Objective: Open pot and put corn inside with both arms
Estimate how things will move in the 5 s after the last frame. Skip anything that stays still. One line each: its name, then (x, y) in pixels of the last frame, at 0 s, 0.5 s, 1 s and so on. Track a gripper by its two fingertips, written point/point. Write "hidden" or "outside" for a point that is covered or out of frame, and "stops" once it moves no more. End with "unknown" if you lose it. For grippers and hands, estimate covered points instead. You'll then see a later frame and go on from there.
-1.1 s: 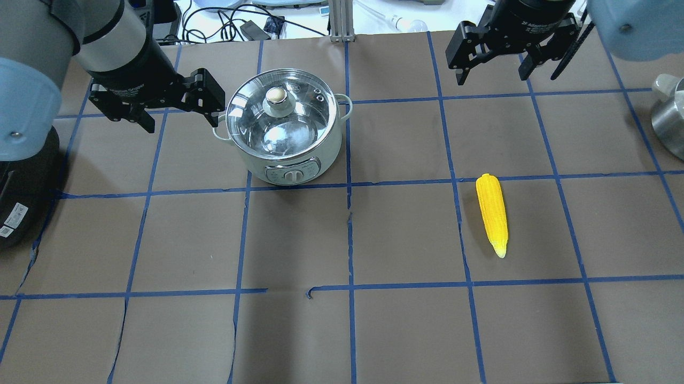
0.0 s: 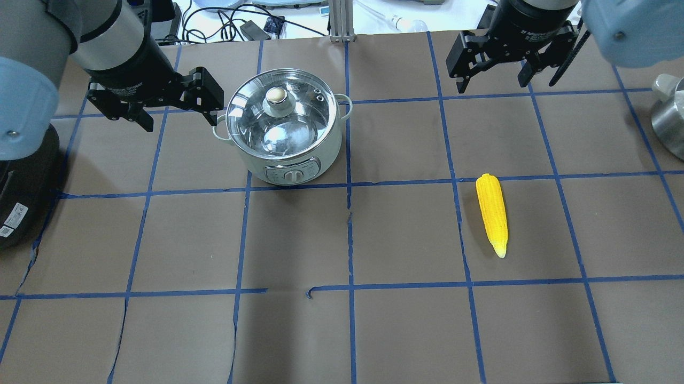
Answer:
glass pot lid: (281, 113) (281, 113) (281, 113) (281, 113) (281, 113) (281, 113) (281, 111) (280, 109) (242, 98) (179, 101) (156, 143)
yellow corn cob: (493, 214) (493, 214) (493, 214) (493, 214) (493, 214) (493, 214) (493, 214) (493, 214) (491, 209) (484, 194) (444, 144)
robot's left gripper: (155, 127)/(213, 121) (153, 129)/(211, 123) (152, 130)/(209, 124) (164, 97)/(218, 89) (219, 90)/(264, 81) (252, 99)/(294, 92) (258, 103)/(296, 96) (267, 100)/(289, 96) (230, 70)/(253, 67) (160, 85)/(182, 86) (140, 134)/(160, 136)
robot's right gripper: (461, 88)/(518, 83) (464, 92)/(519, 87) (462, 86)/(516, 81) (473, 115)/(519, 114) (479, 165)/(520, 165) (476, 182)/(516, 182) (474, 197)/(513, 196) (474, 201)/(509, 200) (478, 200)/(503, 200) (472, 180)/(487, 179) (441, 125)/(456, 123)

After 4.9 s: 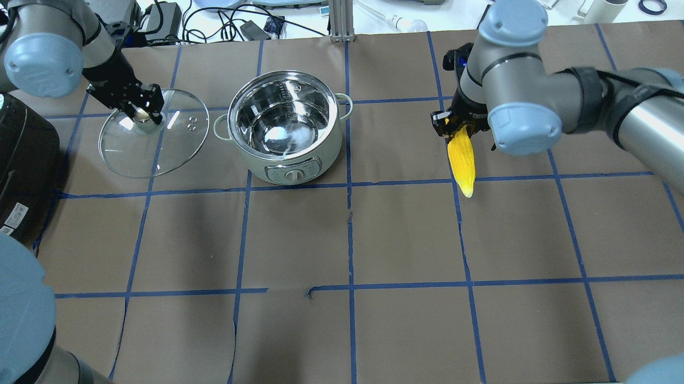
glass pot lid: (154, 133) (160, 169) (158, 184) (153, 189) stops
yellow corn cob: (461, 157) (402, 111) (333, 90) (294, 103) (287, 120) (281, 124) stops
robot's left gripper: (138, 118)/(159, 120) (146, 159)/(165, 161) (142, 176)/(162, 178) (137, 178)/(157, 180) (124, 168)/(160, 173) (115, 146)/(156, 149) (105, 127)/(157, 126) (164, 123)/(222, 119) (181, 120)/(239, 118) (182, 111)/(238, 110) (177, 109)/(234, 108)
robot's right gripper: (449, 140)/(464, 138) (395, 91)/(411, 90) (320, 65)/(338, 66) (285, 82)/(306, 83) (266, 88)/(305, 91) (272, 78)/(314, 79) (356, 63)/(404, 58) (421, 83)/(473, 74) (452, 75)/(506, 64) (464, 85)/(520, 75) (465, 89)/(521, 83)

